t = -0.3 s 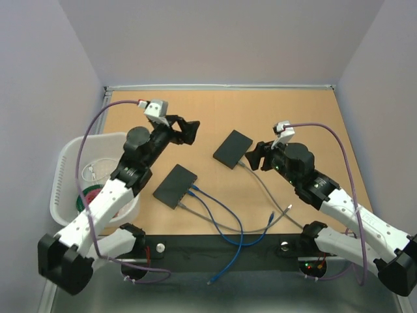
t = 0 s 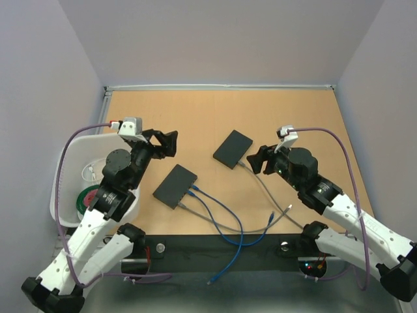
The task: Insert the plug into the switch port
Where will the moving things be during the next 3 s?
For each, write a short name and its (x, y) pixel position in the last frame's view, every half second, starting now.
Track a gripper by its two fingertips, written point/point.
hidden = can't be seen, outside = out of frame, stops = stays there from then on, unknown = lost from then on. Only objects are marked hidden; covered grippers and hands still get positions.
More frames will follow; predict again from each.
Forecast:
robot's left gripper: (153, 129)/(176, 131) (132, 145)/(157, 145) (134, 145)/(159, 147) stops
robot's right gripper: (247, 155)/(262, 151) (246, 163)/(262, 159) (251, 169)/(269, 164) (249, 172)/(267, 167) stops

